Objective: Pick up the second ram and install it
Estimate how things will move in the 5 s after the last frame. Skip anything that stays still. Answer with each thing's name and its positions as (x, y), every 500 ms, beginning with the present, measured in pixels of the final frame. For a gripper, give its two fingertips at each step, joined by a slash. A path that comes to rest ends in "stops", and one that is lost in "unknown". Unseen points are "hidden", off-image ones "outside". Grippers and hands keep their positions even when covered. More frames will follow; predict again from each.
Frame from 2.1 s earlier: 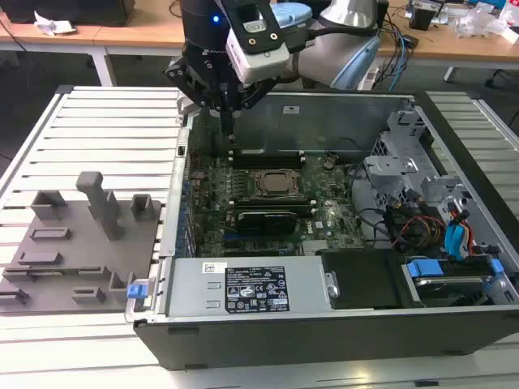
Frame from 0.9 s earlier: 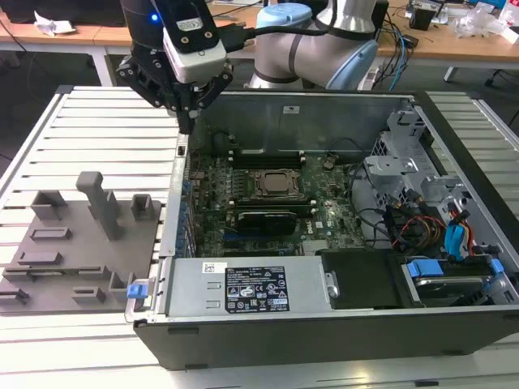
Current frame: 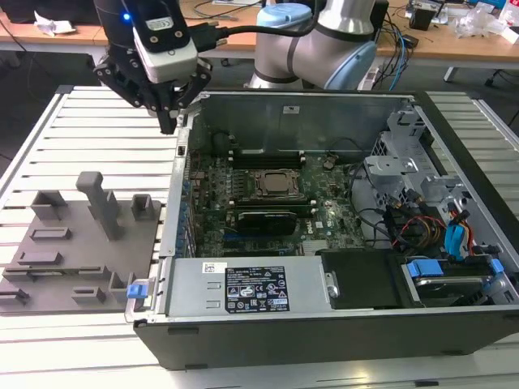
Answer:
black robot gripper: (165, 134)/(170, 134) (150, 134)/(156, 134) (136, 134)/(141, 134) (121, 134)/(127, 134) (109, 134)/(114, 134) (98, 134)/(103, 134) (87, 134)/(92, 134) (69, 134)/(74, 134) (53, 134)/(59, 134) (39, 136)/(45, 136) (28, 142)/(34, 142)

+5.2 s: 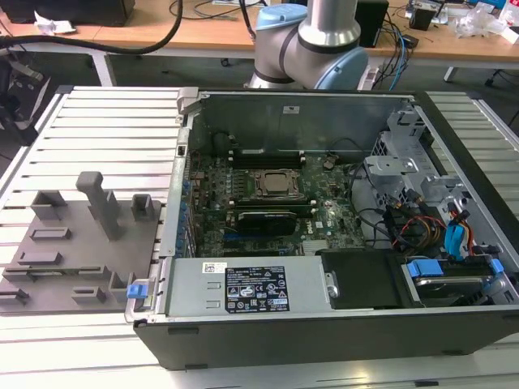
black robot gripper: (24, 145)/(29, 145) (13, 157)/(19, 157) (8, 163)/(13, 163) stops

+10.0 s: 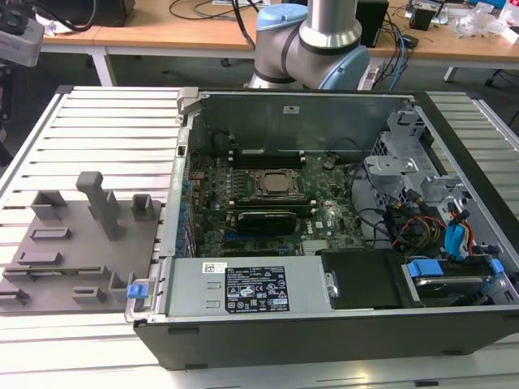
black robot gripper: (6, 165)/(10, 160) (6, 165)/(10, 160) (6, 165)/(10, 160) (6, 165)/(10, 160) (4, 166)/(11, 159) (2, 170)/(13, 156) (1, 173)/(15, 154) (3, 175)/(16, 157) (5, 178)/(18, 159) (7, 181)/(20, 162) (9, 183)/(21, 164)

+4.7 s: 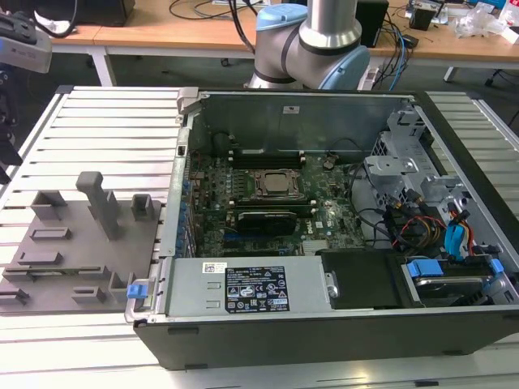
black robot gripper: (8, 182)/(20, 163) (9, 183)/(22, 165) (11, 185)/(23, 167) (13, 188)/(25, 169) (15, 190)/(26, 171) (16, 192)/(28, 174) (19, 195)/(30, 177) (21, 198)/(32, 179) (23, 201)/(34, 182) (24, 203)/(35, 184) (26, 205)/(37, 187)

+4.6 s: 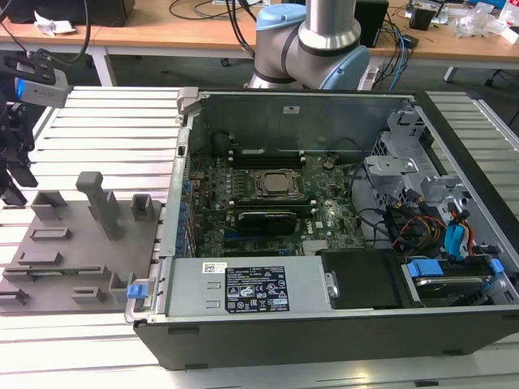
black robot gripper: (24, 203)/(36, 185) (26, 206)/(38, 187) (28, 210)/(39, 192) (30, 217)/(40, 198) (31, 225)/(41, 205) (32, 232)/(42, 212) (33, 236)/(43, 216) (34, 240)/(44, 220) (35, 243)/(45, 224) (36, 247)/(46, 229) (37, 250)/(47, 231)

